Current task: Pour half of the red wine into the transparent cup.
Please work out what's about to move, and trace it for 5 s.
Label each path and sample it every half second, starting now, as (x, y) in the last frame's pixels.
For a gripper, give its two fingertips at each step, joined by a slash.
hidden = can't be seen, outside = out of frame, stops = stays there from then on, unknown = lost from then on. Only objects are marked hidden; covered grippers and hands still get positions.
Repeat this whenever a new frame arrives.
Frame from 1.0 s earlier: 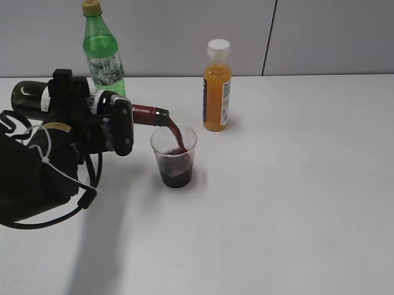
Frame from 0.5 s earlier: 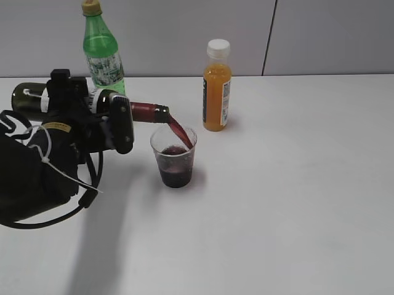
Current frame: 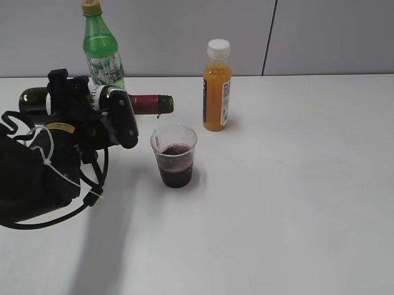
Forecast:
dark red wine bottle: (85, 104) (91, 96) (72, 63) (43, 67) (36, 83) (31, 98) (29, 106) stops
robot's left gripper: (81, 72)/(91, 103) (83, 72)/(110, 96) (51, 42)/(91, 52) (36, 53)/(71, 53) (20, 73)/(52, 77) (27, 99)/(57, 104) (31, 96)/(59, 101) (25, 100)/(61, 106) outside/(37, 107) outside/(4, 105) outside

